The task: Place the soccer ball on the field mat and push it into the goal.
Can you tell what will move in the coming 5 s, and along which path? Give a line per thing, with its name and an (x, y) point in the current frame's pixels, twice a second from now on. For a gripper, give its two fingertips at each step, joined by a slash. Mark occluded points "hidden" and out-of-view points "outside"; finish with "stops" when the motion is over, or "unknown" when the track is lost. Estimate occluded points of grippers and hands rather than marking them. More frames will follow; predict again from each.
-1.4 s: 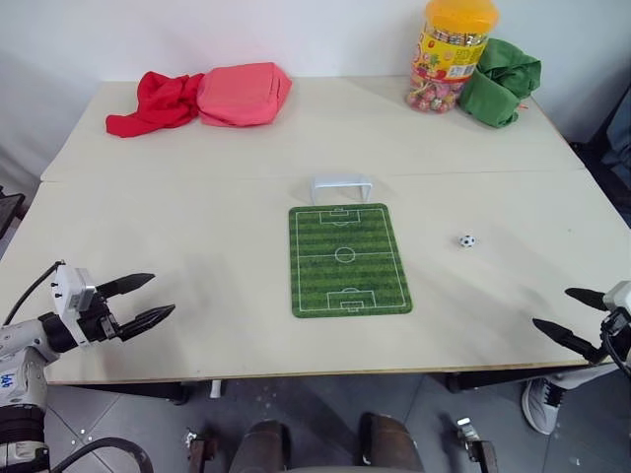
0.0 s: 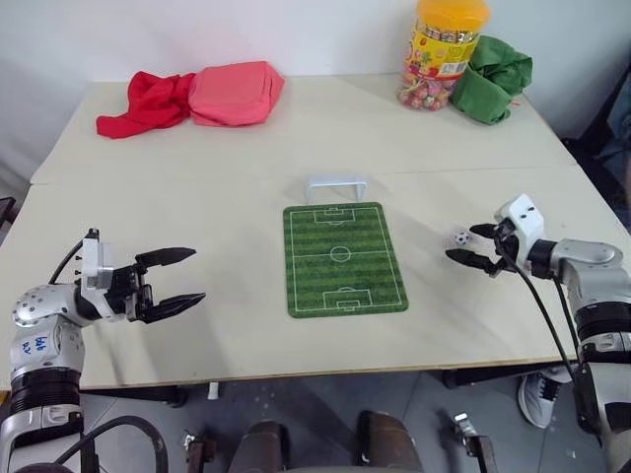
small soccer ball: (461, 237) (433, 237) (402, 237) (365, 262) (344, 289) (340, 297) (344, 298) (344, 291) (345, 290) (345, 290) (344, 283)
left gripper: (196, 251)/(206, 295) (199, 257)/(208, 301) (203, 265)/(211, 309) (215, 268)/(222, 314) (224, 275)/(230, 322) (226, 277)/(232, 323) (225, 274)/(232, 320) (224, 267)/(232, 313) (226, 263)/(234, 308) (226, 256)/(235, 300) (227, 255)/(235, 297)
right gripper: (469, 229)/(445, 252) (437, 230)/(422, 250) (401, 230)/(395, 246) (363, 254)/(363, 270) (339, 281)/(342, 298) (336, 288)/(339, 305) (339, 290)/(344, 307) (339, 283)/(347, 318) (341, 264)/(346, 300) (342, 295)/(342, 301) (336, 301)/(336, 306)

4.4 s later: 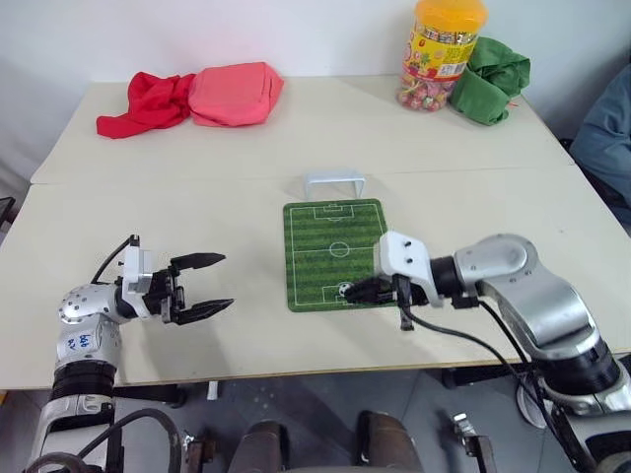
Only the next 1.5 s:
small soccer ball: (345, 290) (345, 290) (341, 257) (341, 180)
left gripper: (226, 256)/(235, 301) (228, 255)/(236, 298) (225, 252)/(233, 296) (225, 244)/(234, 288)
right gripper: (344, 292)/(344, 298) (335, 310)/(335, 315) (337, 265)/(337, 269) (365, 225)/(365, 229)

